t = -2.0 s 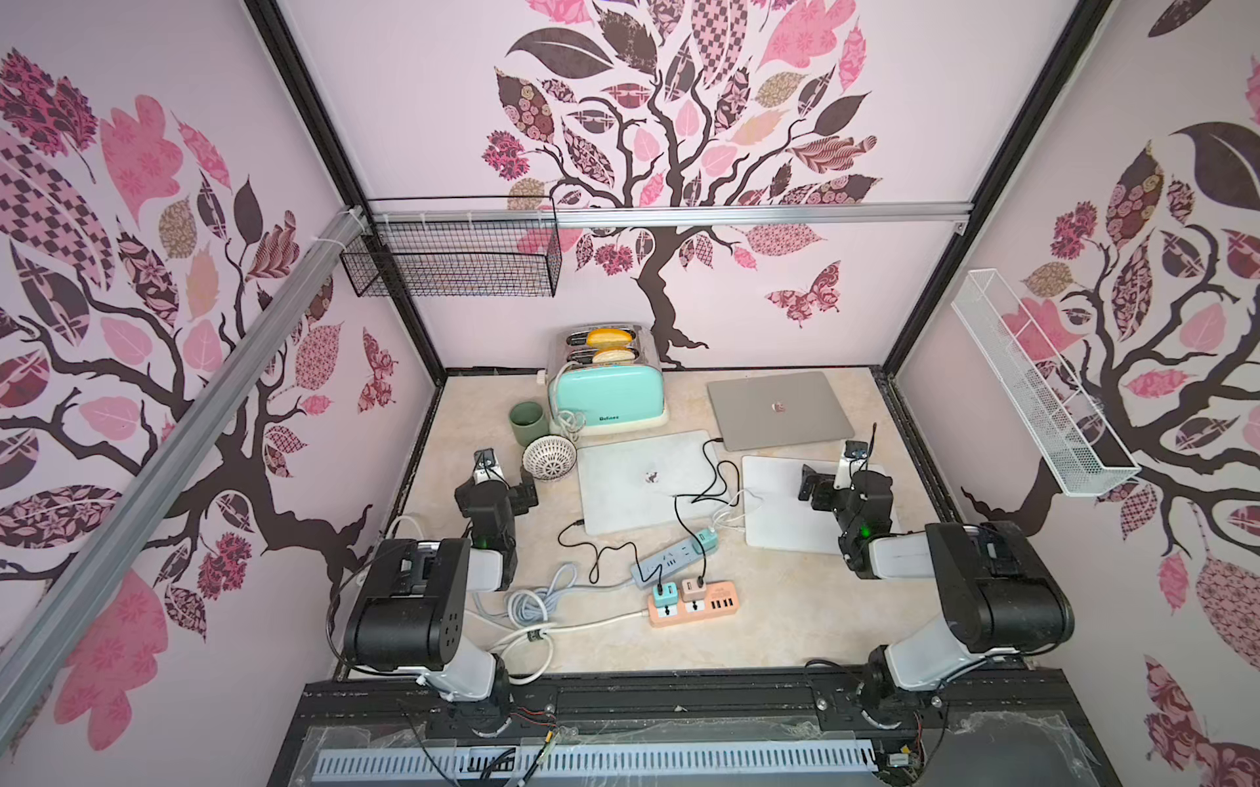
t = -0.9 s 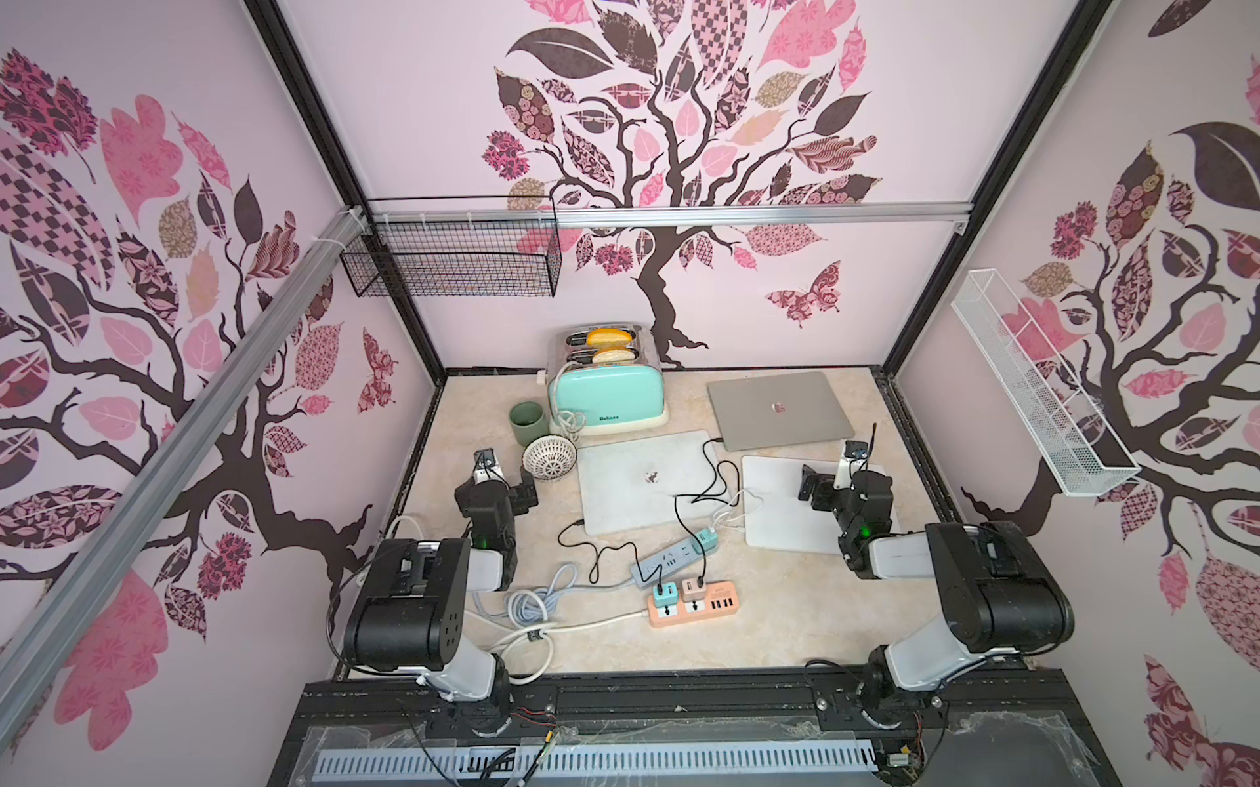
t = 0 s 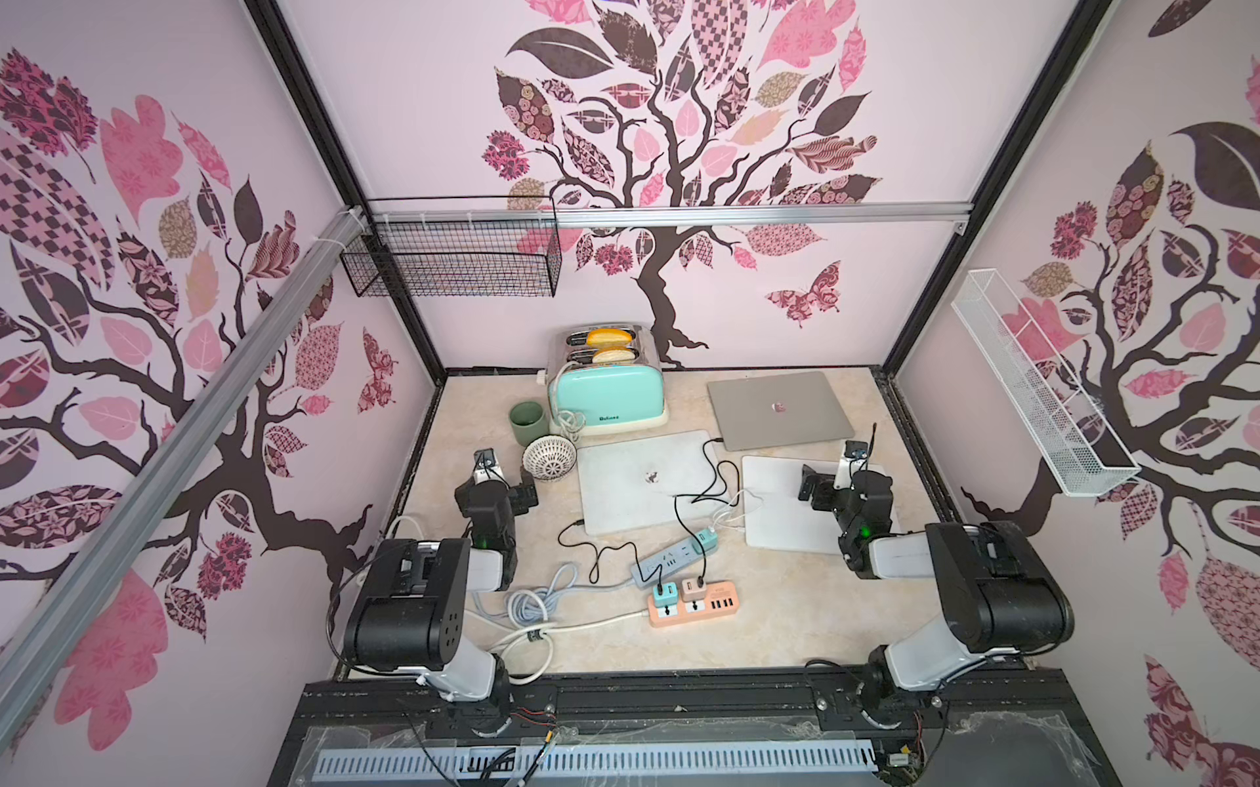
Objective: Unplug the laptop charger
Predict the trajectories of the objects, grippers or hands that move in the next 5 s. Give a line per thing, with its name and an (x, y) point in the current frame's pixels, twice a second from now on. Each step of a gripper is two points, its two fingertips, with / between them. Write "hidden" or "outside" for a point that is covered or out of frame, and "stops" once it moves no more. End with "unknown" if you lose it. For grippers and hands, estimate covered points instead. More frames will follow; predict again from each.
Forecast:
robot's left gripper: (474, 479)/(521, 468) (469, 475)/(517, 463) (477, 455)/(527, 439) (581, 485)/(625, 478) (628, 540)/(660, 535) (649, 543)/(679, 534) (672, 538)/(698, 533) stops
robot's right gripper: (804, 467)/(849, 471) (804, 448)/(849, 452) (788, 394)/(833, 402) (766, 441)/(810, 452) (728, 517)/(766, 526) (708, 519)/(739, 527) (704, 524)/(729, 531) (706, 528)/(720, 532) (706, 529)/(717, 533) (704, 522)/(713, 525) (709, 523)/(710, 524)

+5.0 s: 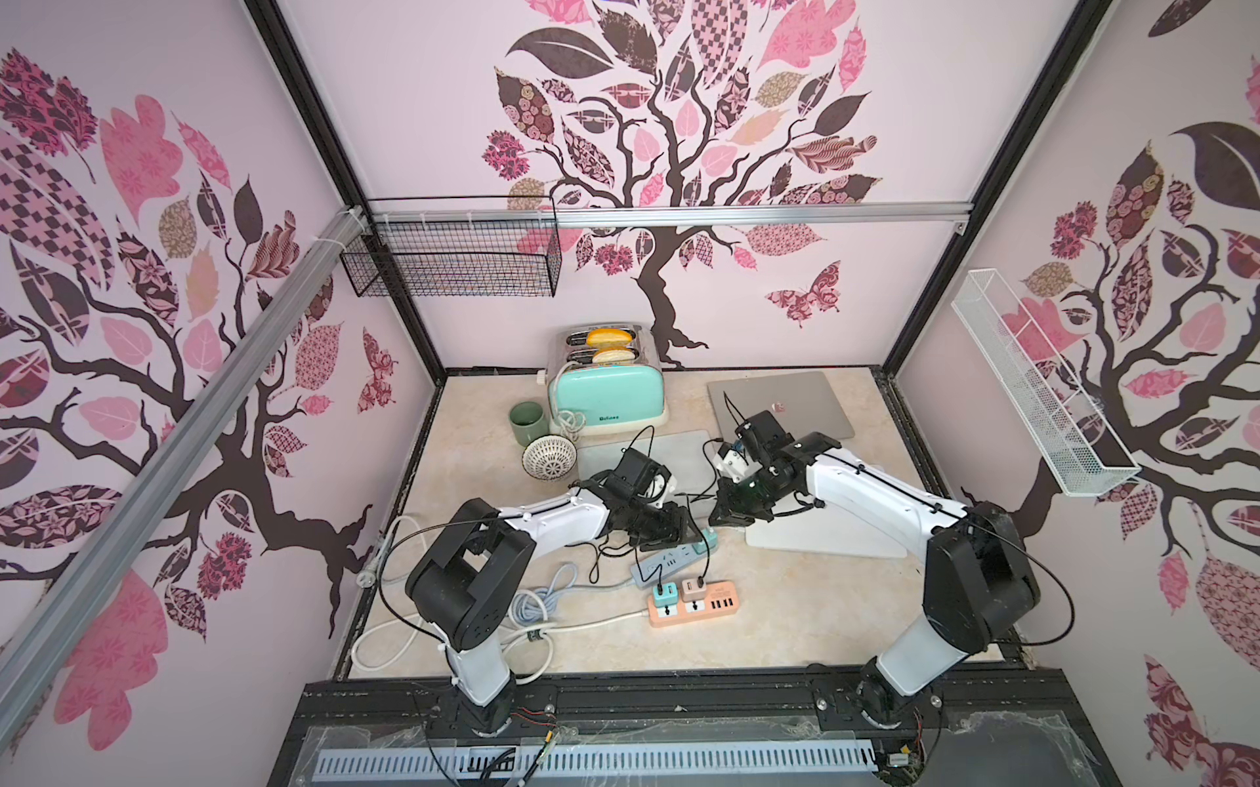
thin white charging cable: (728, 515) (727, 515) (724, 512) (733, 526) (738, 537) stops
robot's left gripper: (677, 544)/(700, 539) (678, 545)/(702, 540) (678, 545)/(702, 540) (675, 547)/(702, 542) (674, 547)/(703, 541) (667, 545)/(698, 539) (653, 549)/(684, 542) (643, 556)/(675, 548) stops
robot's right gripper: (709, 523)/(710, 524) (706, 517)/(707, 517) (714, 504)/(715, 504) (753, 538)/(754, 538) (750, 556)/(757, 556) (733, 514)/(756, 516) (720, 521)/(739, 522) (719, 527)/(737, 525) (715, 533)/(733, 529) (714, 526)/(731, 519) (714, 530)/(722, 525)

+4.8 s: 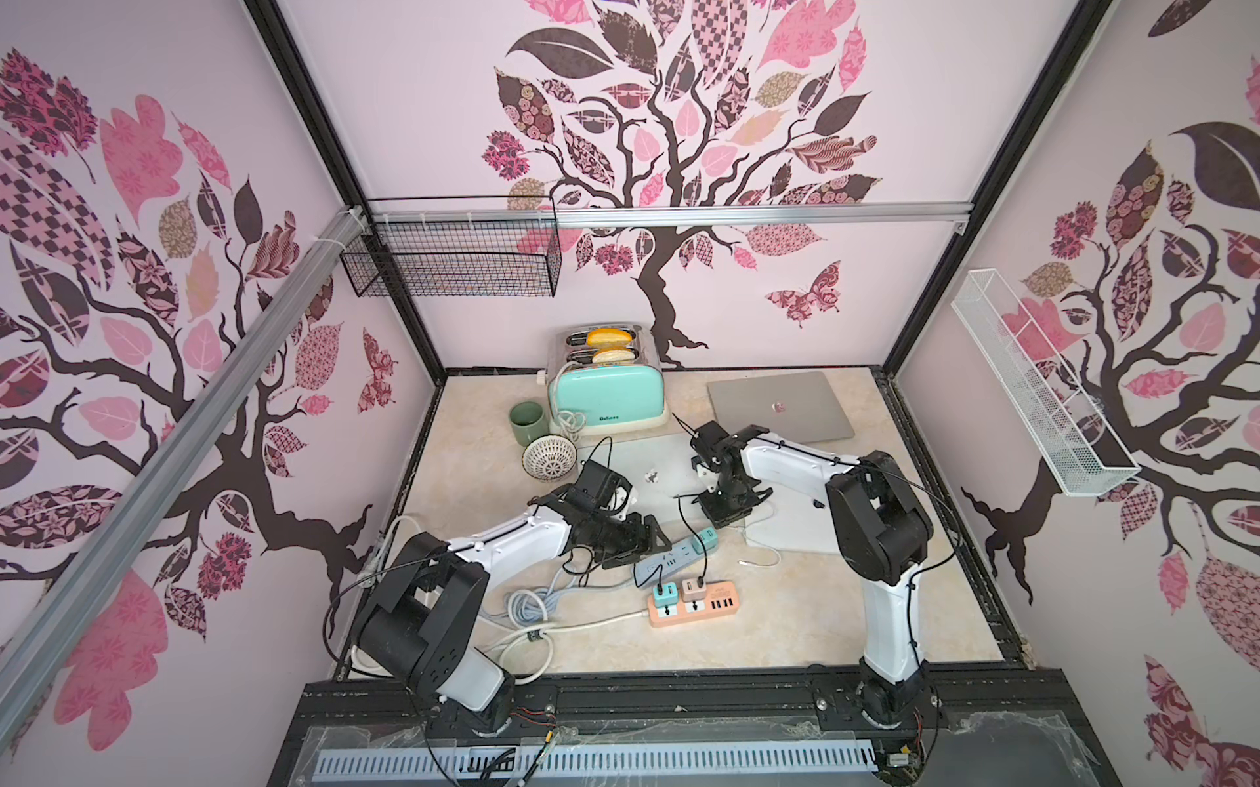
robot's right gripper: (715, 527)/(726, 522) (717, 528)/(718, 528) (714, 529)/(714, 529) (712, 533)/(712, 532) (726, 523)/(743, 517) (709, 543)/(737, 536) (688, 544)/(722, 537) (690, 549)/(721, 540) (690, 543)/(711, 537) (697, 542)/(713, 537) (700, 546)/(717, 541)

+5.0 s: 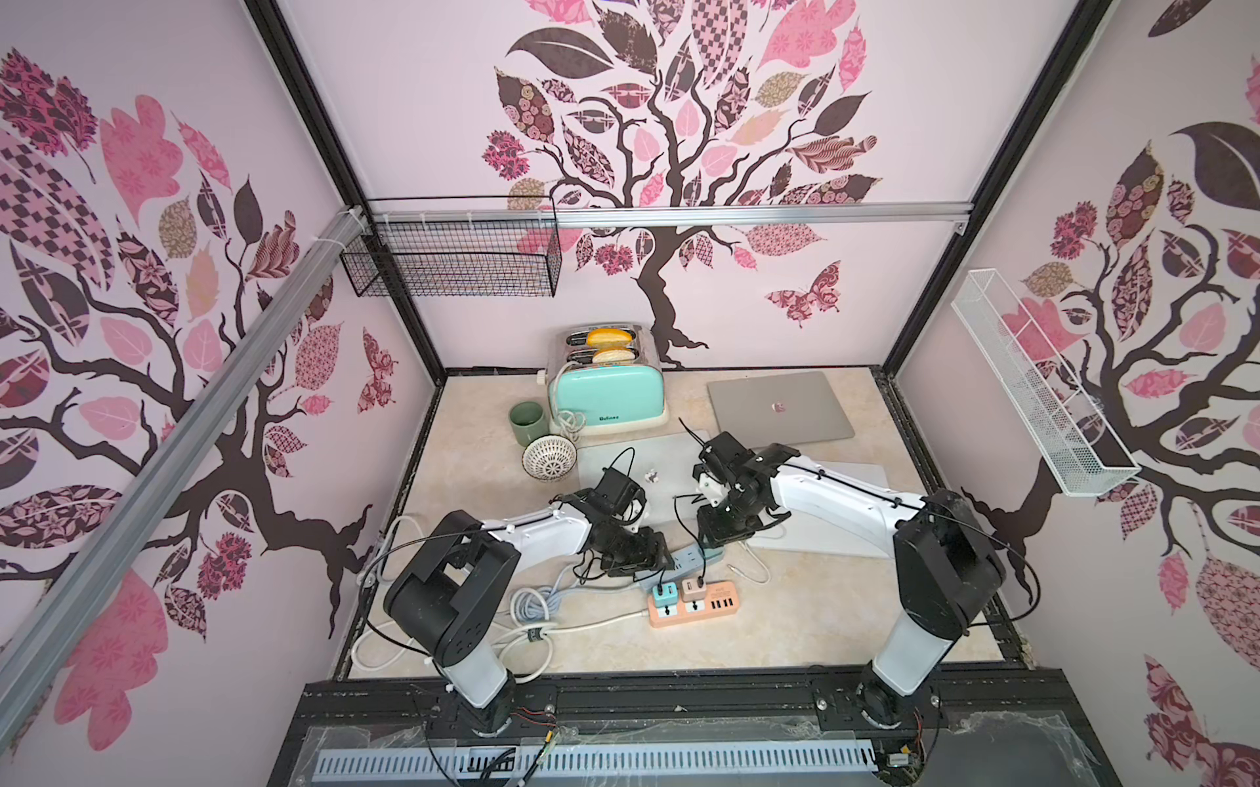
teal charger with white cable: (711, 547) (711, 547) (711, 547) (711, 548) (709, 547) (703, 535) (711, 531) (734, 549) (734, 528) stops
teal charger with black cable: (665, 592) (665, 592) (665, 592) (665, 592) (665, 592) (665, 592) (665, 592) (665, 592) (665, 592) (634, 569) (606, 568)
robot's left gripper: (643, 572)/(672, 568) (648, 571)/(675, 568) (645, 569)/(674, 567) (645, 569)/(674, 573) (647, 570)/(674, 574) (647, 570)/(674, 574) (645, 569)/(674, 574) (645, 565)/(675, 570) (634, 570)/(670, 576) (609, 546)/(646, 549) (627, 498)/(662, 501)
robot's right gripper: (700, 546)/(717, 541) (703, 544)/(720, 539) (701, 546)/(717, 541) (701, 546)/(717, 541) (702, 547)/(718, 541) (696, 534)/(712, 528) (707, 521)/(725, 515) (727, 548)/(745, 544) (718, 521)/(744, 517) (717, 483)/(750, 482) (700, 440)/(731, 446)

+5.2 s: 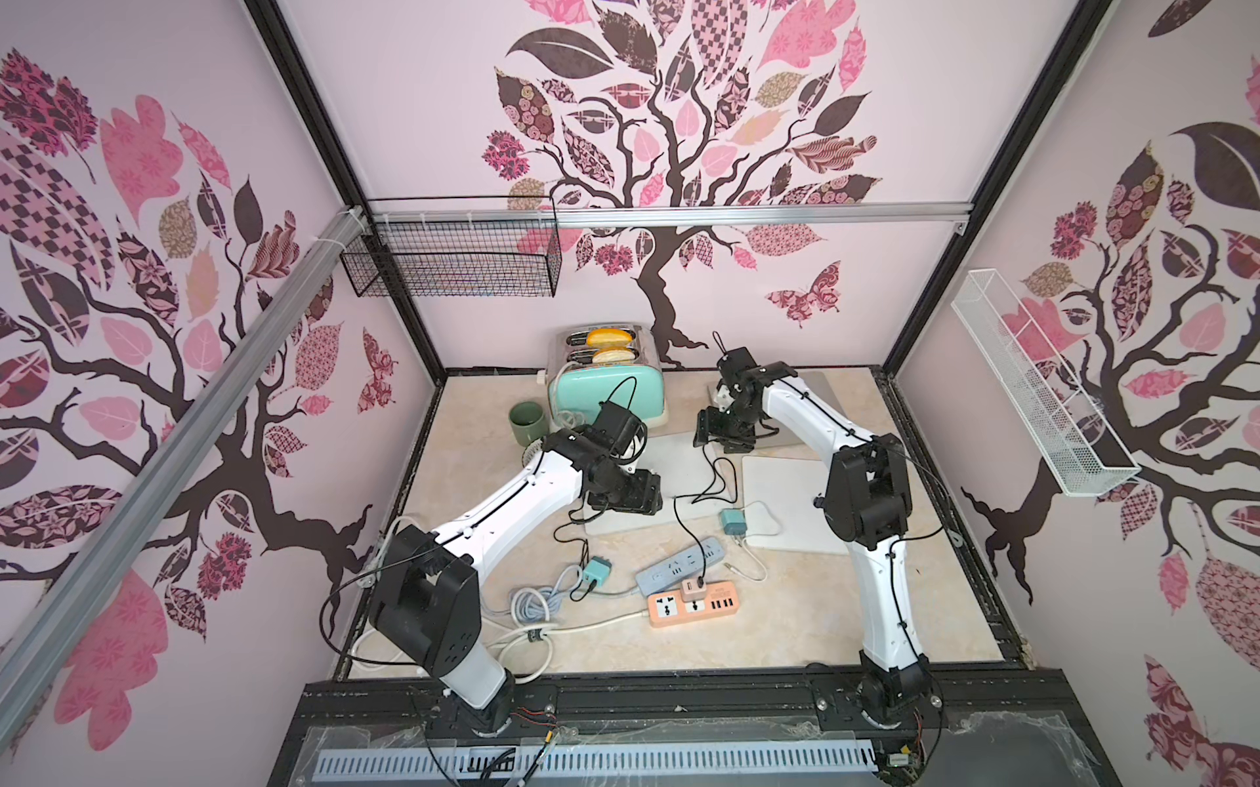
teal charger with black cable: (596, 571) (596, 571) (596, 571) (597, 571) (598, 571) hidden hidden hidden hidden (666, 483) (674, 478)
robot's left gripper: (625, 502)/(659, 505) (576, 539)/(607, 532) (574, 566)/(600, 559) (583, 570)/(601, 567) (580, 584)/(600, 581) (587, 587)/(598, 586) (593, 584)/(596, 584) (635, 526)/(637, 526) (662, 500)/(664, 499) (670, 497)/(672, 497) (676, 495)/(678, 495)
robot's right gripper: (695, 443)/(724, 450) (676, 457)/(706, 457) (642, 499)/(670, 495) (640, 502)/(668, 499) (635, 502)/(672, 500) (641, 493)/(680, 493) (657, 482)/(697, 487) (663, 471)/(701, 482) (665, 473)/(702, 488) (666, 470)/(696, 484) (666, 464)/(686, 476)

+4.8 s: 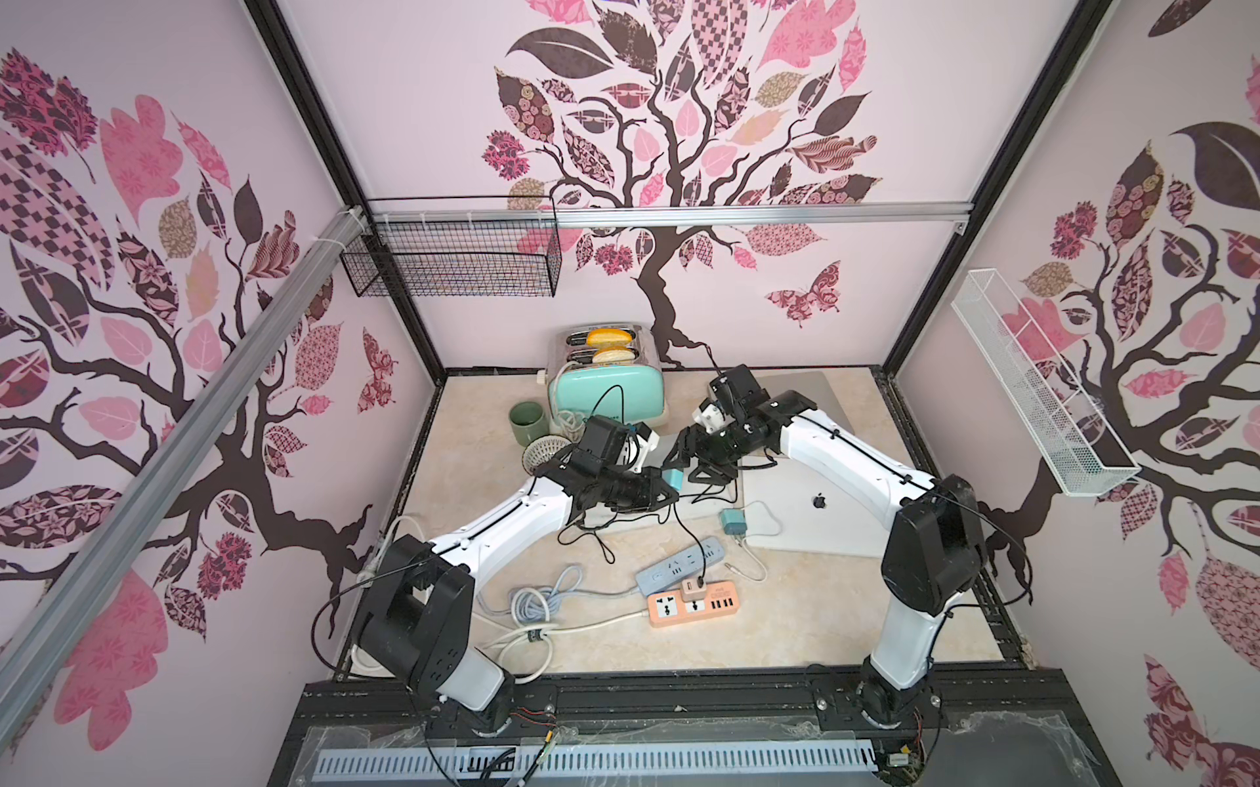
teal charger with black cable: (671, 480) (677, 476) (680, 479) (681, 484) (684, 485) (689, 483) (697, 475) stops
robot's left gripper: (674, 498)/(676, 498) (682, 489)/(684, 489) (684, 491)/(686, 491) (686, 499)/(689, 498) (685, 503)/(687, 503) (691, 497)/(693, 497) (693, 485)/(696, 484) stops
robot's right gripper: (665, 465)/(689, 478) (670, 466)/(685, 474) (675, 467)/(685, 472) (678, 472)/(688, 476) (677, 475)/(687, 479) (685, 467)/(696, 471) (690, 456)/(701, 460) stops

